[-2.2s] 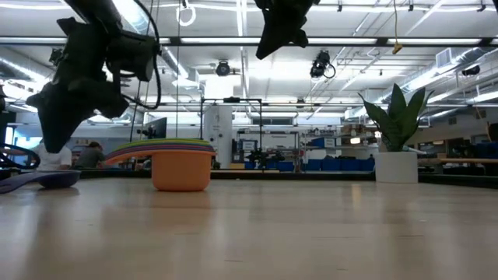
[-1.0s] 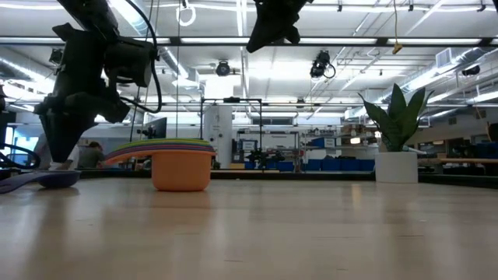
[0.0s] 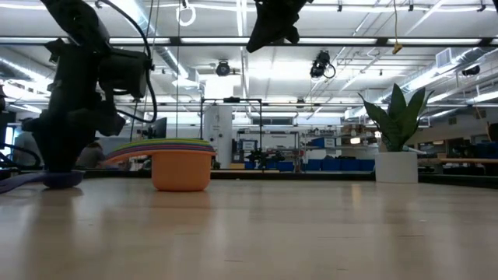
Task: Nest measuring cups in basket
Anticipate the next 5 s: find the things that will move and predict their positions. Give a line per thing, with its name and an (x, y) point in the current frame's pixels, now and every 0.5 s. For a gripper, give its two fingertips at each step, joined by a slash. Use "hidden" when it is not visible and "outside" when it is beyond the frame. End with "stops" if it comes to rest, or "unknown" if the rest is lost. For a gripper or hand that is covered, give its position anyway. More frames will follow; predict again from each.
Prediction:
small purple measuring cup: (44, 180) (54, 152) (64, 123) (84, 98) (138, 97) (145, 127) (153, 137) (159, 141) (162, 142) (172, 142) (188, 142)
robot's left gripper: (54, 180)/(62, 181) (54, 183)/(55, 183) (42, 161)/(42, 161) (123, 92)/(123, 91) (170, 101)/(169, 100) (180, 126)/(180, 126) (187, 128)/(182, 126) (188, 129)/(178, 126) (167, 126)/(162, 123) (128, 158)/(128, 158) (127, 153)/(127, 153)
robot's right gripper: (248, 51)/(248, 51) (247, 51)/(247, 51) (247, 50)/(247, 50) (259, 28)/(259, 28) (260, 28)/(260, 28) (264, 25)/(264, 26) stops

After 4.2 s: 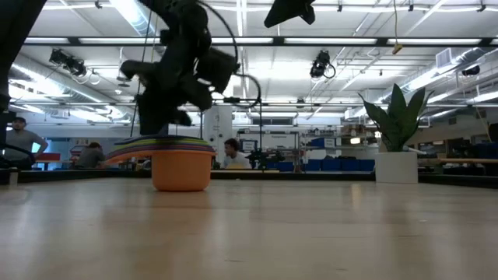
small purple measuring cup: (162, 142) (178, 142) (194, 142) (201, 142) (201, 142) (199, 142) (197, 142) (193, 142) (188, 141) stops
stack of colorful measuring cups with orange base: (171, 163) (173, 163) (175, 163) (176, 163) (176, 163) (178, 164) (181, 164) stops
robot's left gripper: (144, 142)/(143, 141) (122, 157)/(122, 156) (137, 152)/(137, 152) (123, 121)/(123, 121) (115, 69)/(115, 69) (134, 147)/(134, 147) (140, 179)/(140, 179) (175, 172)/(175, 172) (166, 175)/(166, 175) (122, 134)/(122, 134) (151, 150)/(151, 150)
robot's right gripper: (265, 26)/(265, 26) (265, 26)/(265, 26) (265, 26)/(265, 27) (276, 36)/(276, 36) (294, 96)/(294, 96) (275, 139)/(275, 139) (237, 158)/(237, 158) (213, 150)/(213, 150) (227, 147)/(227, 147) (189, 74)/(189, 74) (138, 100)/(138, 100)

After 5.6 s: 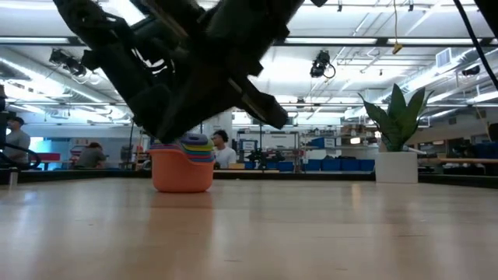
small purple measuring cup: (187, 141) (185, 141) (185, 140) (184, 139) (175, 139) (169, 138) (169, 138) (169, 138) (169, 138) (178, 138) (200, 140)
stack of colorful measuring cups with orange base: (182, 165) (183, 165) (187, 164) (191, 164) (193, 163) stops
robot's left gripper: (186, 154)/(186, 154) (187, 160)/(187, 160) (171, 168)/(171, 168) (166, 169)/(166, 169) (161, 171)/(161, 171) (166, 155)/(166, 155) (151, 163)/(151, 163) (129, 165)/(129, 165) (138, 148)/(138, 148) (163, 152)/(163, 152) (219, 144)/(219, 144)
robot's right gripper: (161, 138)/(161, 138) (188, 158)/(188, 158) (207, 166)/(207, 166) (211, 144)/(211, 144) (239, 132)/(239, 132) (164, 77)/(164, 77) (133, 100)/(133, 100) (141, 106)/(141, 106) (196, 63)/(196, 63) outside (220, 3)/(220, 3)

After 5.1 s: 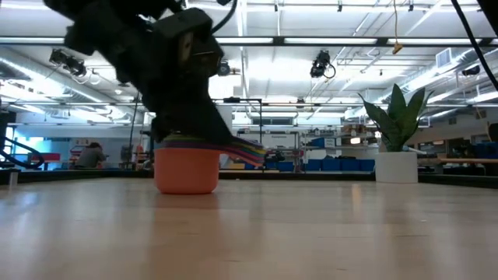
robot's left gripper: (230, 142)/(230, 142) (194, 109)/(194, 109) (106, 79)/(106, 79) (62, 90)/(62, 90) (42, 104)/(42, 104) (37, 106)/(37, 106) (36, 106)/(36, 106) (36, 106)/(36, 106) (41, 93)/(40, 93) (41, 90)/(40, 90) (42, 89)/(40, 89)
robot's right gripper: (221, 3)/(221, 3) (226, 4)/(226, 5) outside (273, 0)/(273, 0) (275, 1)/(275, 1) outside outside outside outside (212, 8)/(219, 22) (202, 48)/(206, 52)

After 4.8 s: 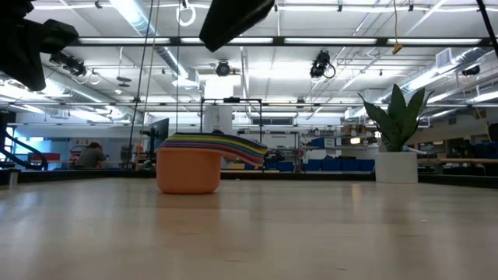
robot's left gripper: (41, 90)/(40, 90) (41, 89)/(40, 89) (42, 89)/(40, 89) (41, 89)/(40, 89) (43, 86)/(42, 86) (43, 83)/(42, 83) stops
robot's right gripper: (205, 38)/(211, 46) (192, 80)/(194, 74) (173, 90)/(178, 77) (169, 106)/(176, 96) (179, 142)/(187, 128) (194, 155)/(198, 140) (197, 163)/(199, 148) (186, 132)/(190, 119) (191, 110)/(199, 100) (175, 133)/(180, 135) (212, 174)/(218, 170)

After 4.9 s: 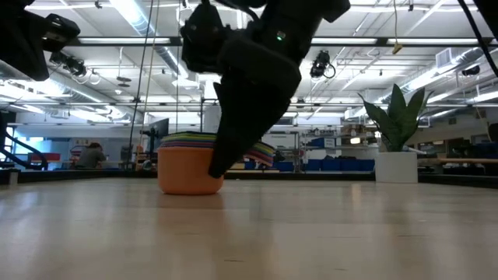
robot's right gripper: (213, 175)/(219, 171) (203, 151)/(209, 147) (209, 135)/(209, 119) (213, 152)/(207, 130) (209, 154)/(199, 129) (220, 159)/(206, 134) (227, 170)/(210, 144) (224, 168)/(207, 143) (217, 172)/(199, 147) (216, 175)/(197, 151) (221, 178)/(202, 153)

